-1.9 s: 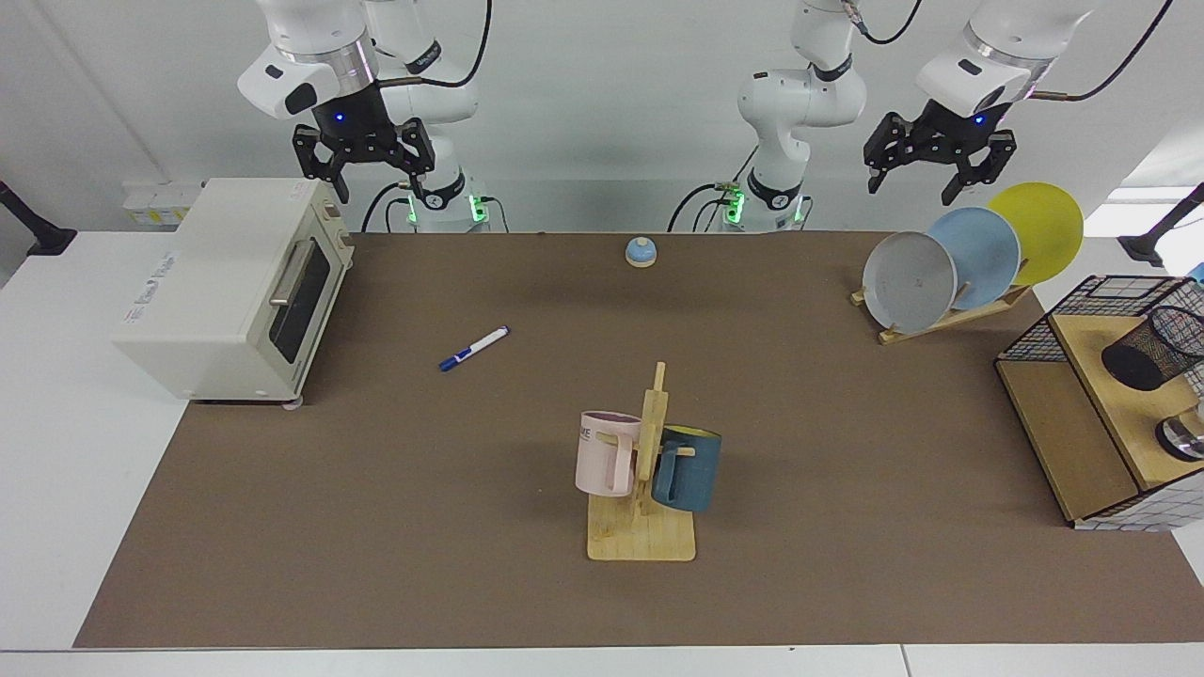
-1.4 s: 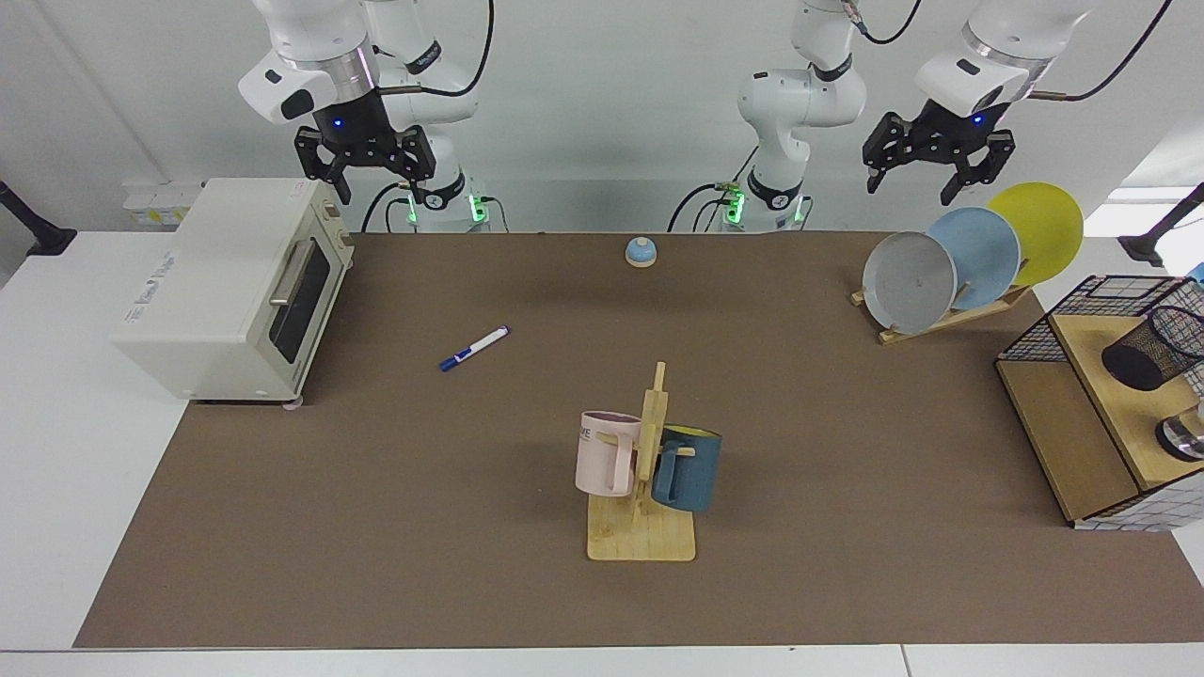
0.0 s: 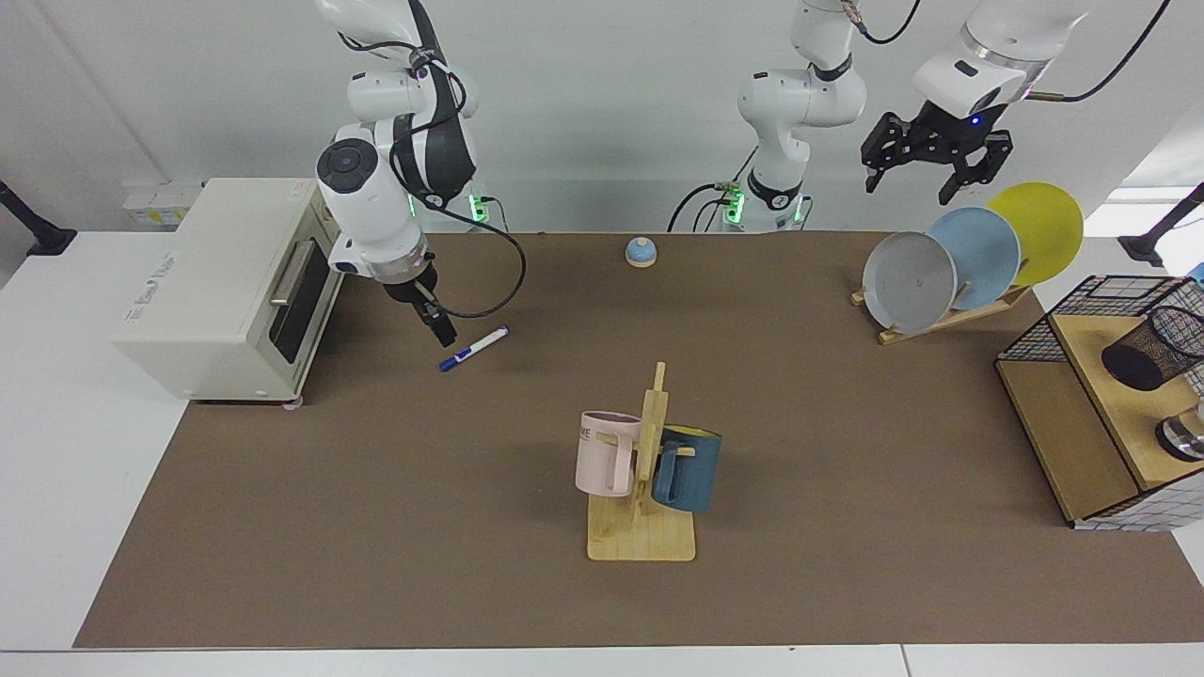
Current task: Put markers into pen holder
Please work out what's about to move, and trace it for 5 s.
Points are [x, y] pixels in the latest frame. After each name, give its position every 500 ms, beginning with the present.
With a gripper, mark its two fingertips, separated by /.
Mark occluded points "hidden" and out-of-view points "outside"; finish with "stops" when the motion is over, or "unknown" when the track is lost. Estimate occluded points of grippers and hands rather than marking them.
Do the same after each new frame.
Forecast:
white marker with blue cap: [474, 348] [474, 348] [474, 348] [474, 348] [475, 348] [479, 345] [487, 338] [514, 318] [547, 296] [595, 258] [635, 240]
left gripper: [444, 346]/[453, 338] [451, 362]/[458, 353] [465, 369]/[465, 355] [474, 365]/[469, 349] [473, 358]/[469, 348] [476, 355]/[473, 344] [483, 347]/[481, 337] [510, 327]/[509, 318] [541, 305]/[543, 296] [590, 267]/[592, 257] [628, 249]/[630, 238]
right gripper: [869, 190]/[942, 203] [868, 190]/[941, 202] [866, 189]/[940, 201] [862, 188]/[935, 200] [858, 188]/[931, 199] [858, 188]/[931, 199] [857, 188]/[931, 199] [856, 186]/[929, 199] [856, 186]/[929, 199] [818, 181]/[879, 188] [787, 183]/[822, 182]

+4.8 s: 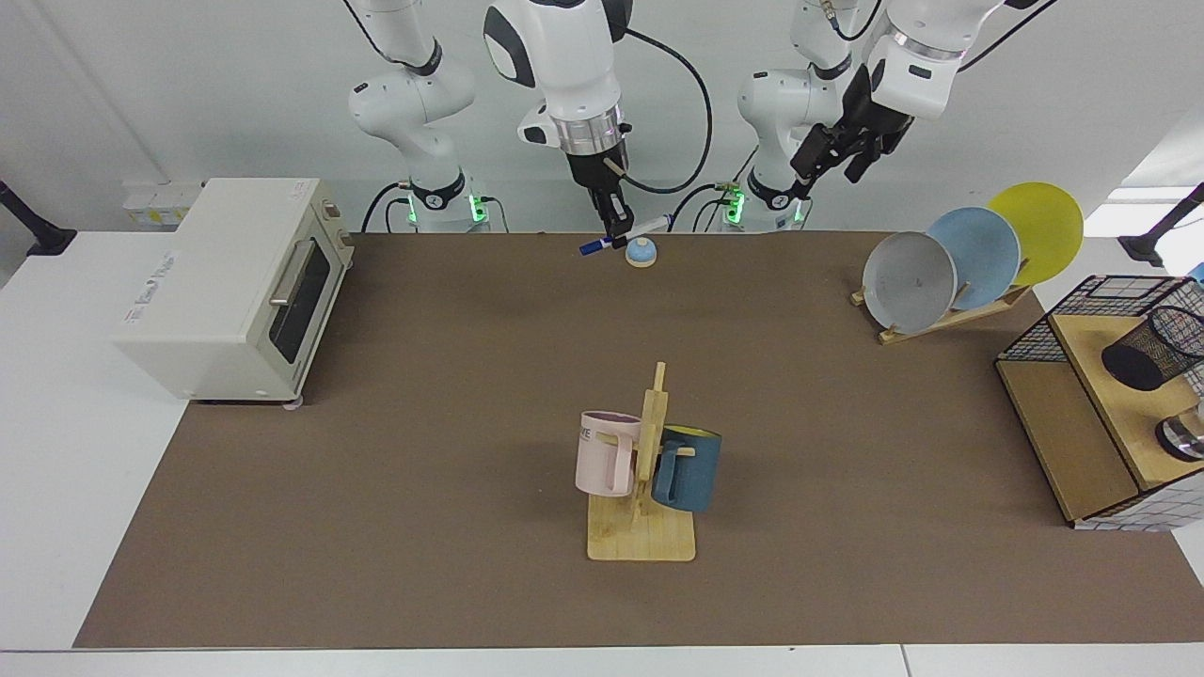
white marker with blue cap: [625, 235] [645, 244] [647, 244] [662, 233] [675, 228] [684, 228] [694, 228] stops
left gripper: [619, 244]/[621, 233] [638, 254]/[640, 243] [638, 254]/[642, 243] [652, 245]/[656, 233] [666, 239]/[670, 228] [677, 241]/[679, 228] [687, 239]/[687, 228] stops
right gripper: [796, 179]/[848, 181] [777, 188]/[795, 184] [769, 190]/[833, 188] [766, 179]/[835, 203] [758, 171]/[822, 213] [736, 184]/[782, 233] [711, 171]/[745, 229] [695, 171]/[726, 228] [691, 182]/[716, 224] [698, 188]/[720, 226] [700, 196]/[713, 223]

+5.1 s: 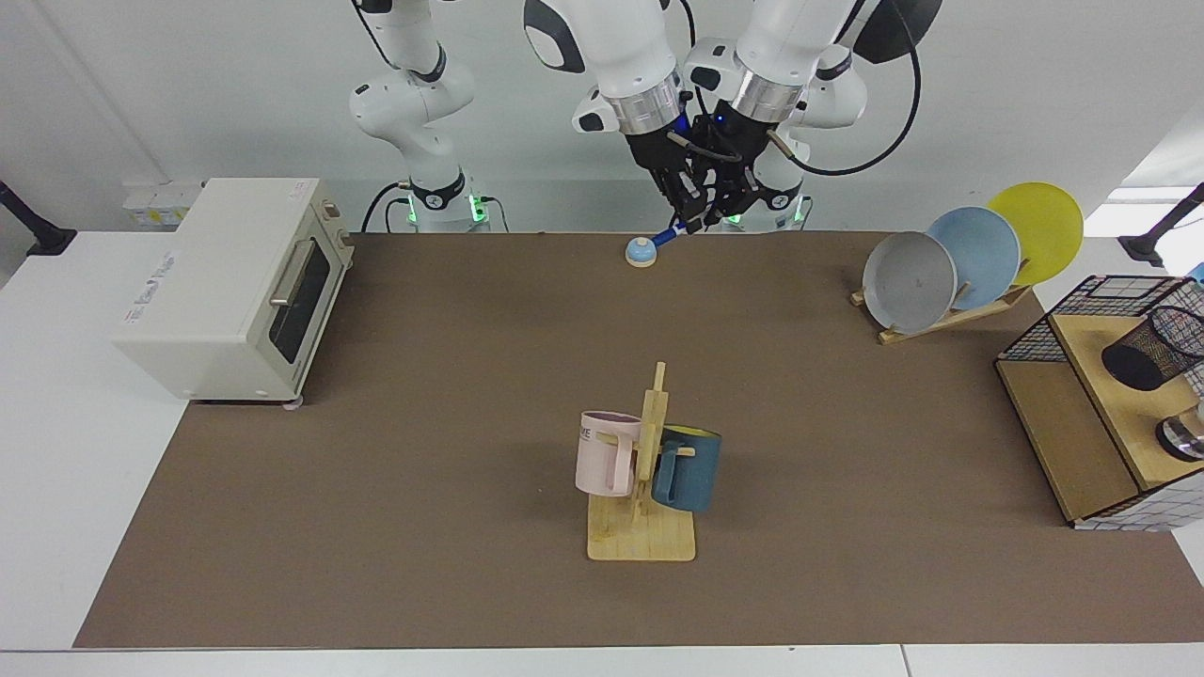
white marker with blue cap: [696, 220] [696, 219] [694, 214] [692, 213] [693, 213] [699, 216] [715, 223] [751, 230] [875, 236] [952, 231] [1069, 219]
left gripper: [690, 231]/[689, 220] [690, 231]/[688, 219] [692, 229]/[685, 215] [697, 234]/[677, 209] [700, 237]/[665, 204] [676, 239]/[632, 212] [579, 259]/[525, 242] [482, 287]/[419, 281] [461, 284]/[391, 284] [458, 273]/[388, 273] [450, 246]/[379, 246]
right gripper: [700, 197]/[711, 222] [703, 207]/[709, 217] [701, 205]/[707, 214] [700, 203]/[705, 213] [701, 203]/[706, 213] [709, 205]/[715, 215] [728, 211]/[736, 221] [764, 215]/[774, 224] [885, 215]/[898, 223] [964, 208]/[978, 215] [1084, 189]/[1100, 193]

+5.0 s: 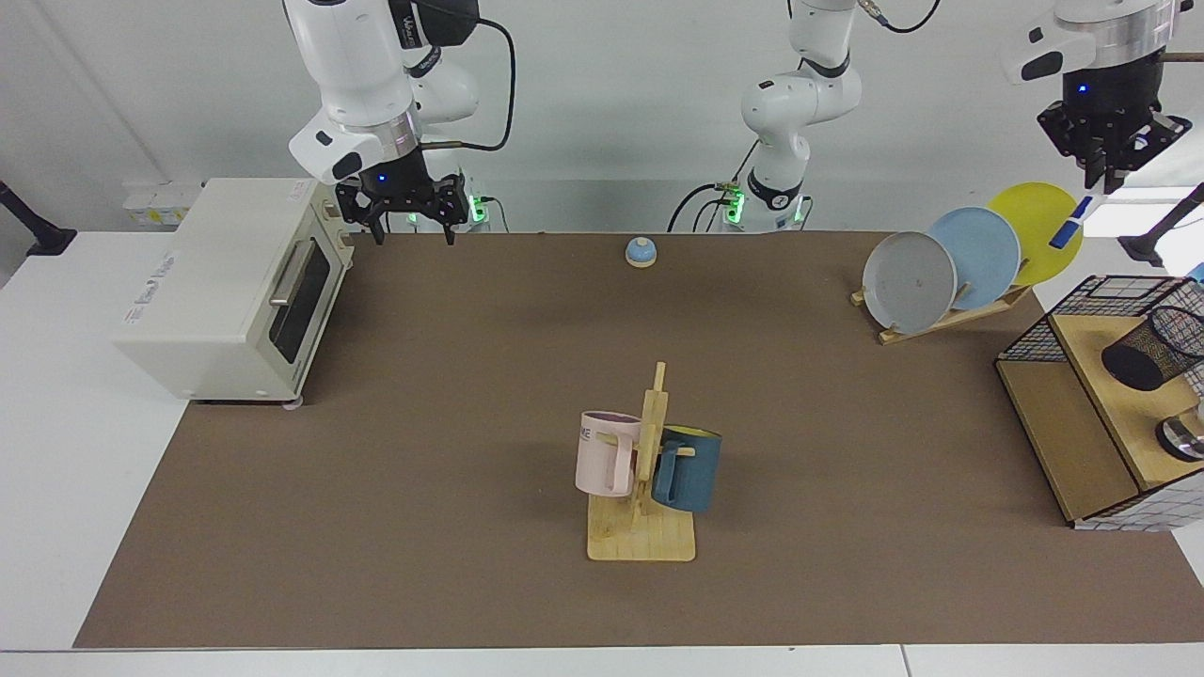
white marker with blue cap: [1074, 218] [1120, 218] [1195, 227] hidden hidden [1202, 320] [1200, 326] [1190, 339] [1175, 350] stops
left gripper: [450, 244]/[378, 244] [441, 246]/[369, 244] [421, 257]/[351, 253] stops
right gripper: [1089, 188]/[1106, 192] [1135, 186]/[1153, 192] outside outside outside outside outside outside [1185, 338]/[1198, 346] stops

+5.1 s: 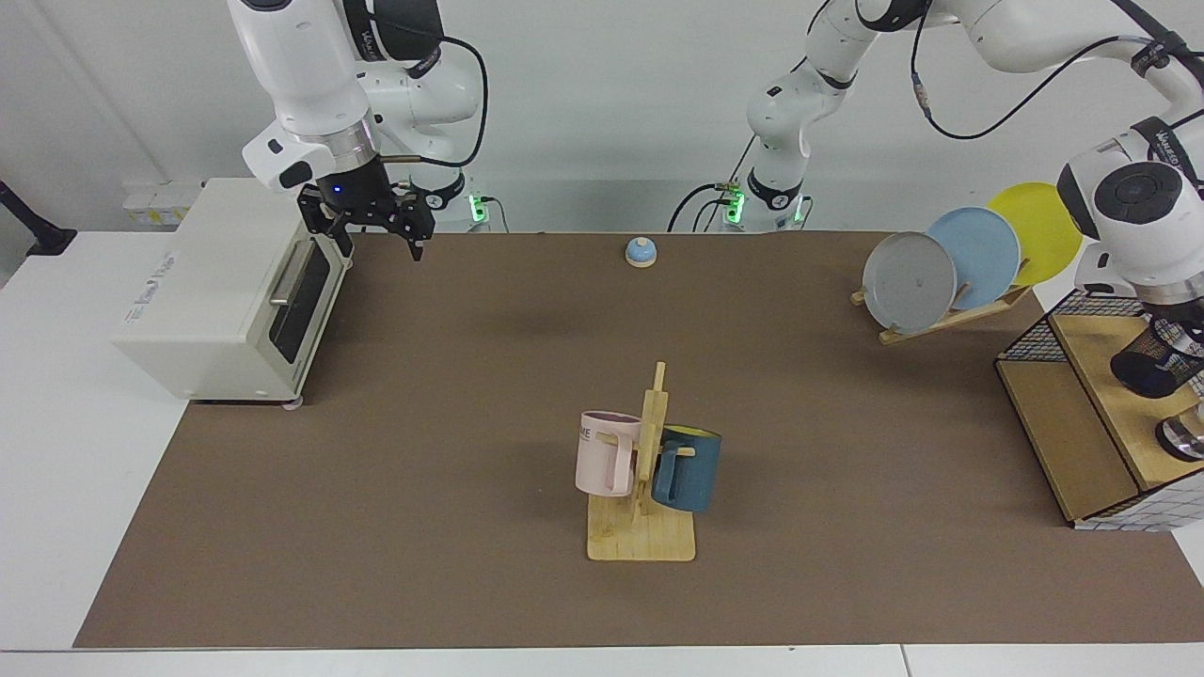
right gripper: [1185, 338]/[1198, 346] [1191, 331]/[1202, 339] [1184, 327]/[1202, 340] [1177, 327]/[1202, 342] [1175, 322]/[1202, 337] [1168, 298]/[1202, 303] [1137, 295]/[1184, 286] [1089, 297]/[1147, 275] [996, 282]/[1052, 253] [910, 248]/[973, 224] [876, 220]/[945, 222]

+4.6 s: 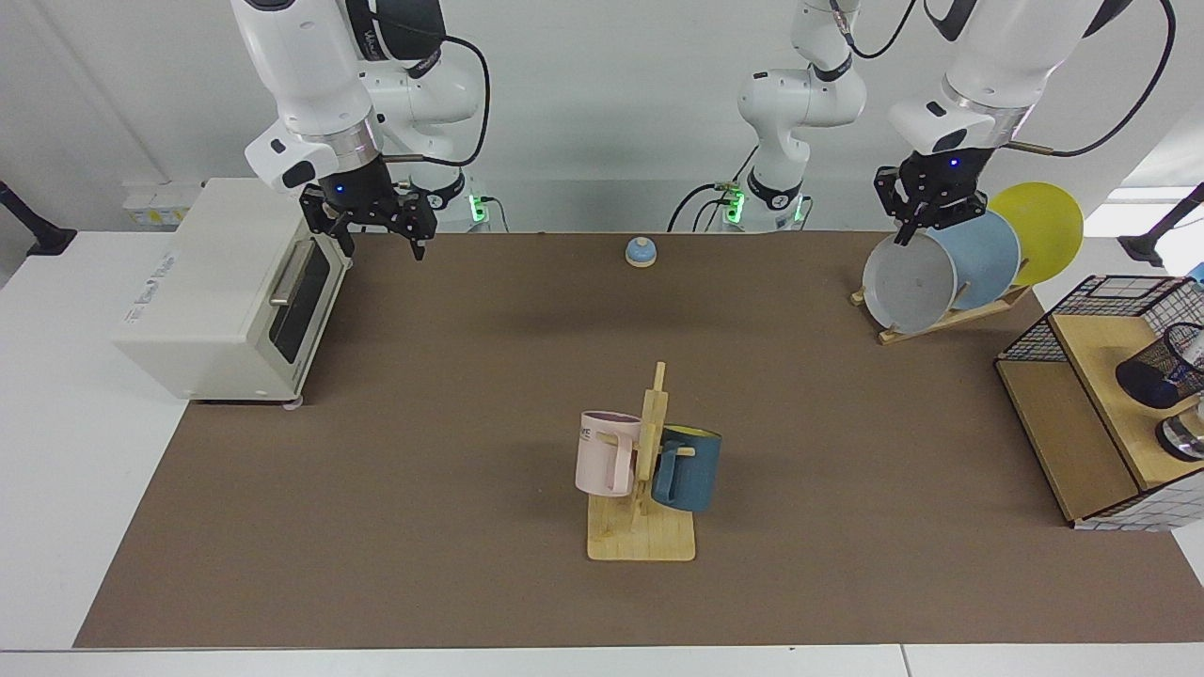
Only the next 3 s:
right gripper: [899, 244]/[963, 222] [871, 215]/[942, 222] [868, 198]/[941, 216] [882, 201]/[957, 216] [886, 222]/[961, 233] stops

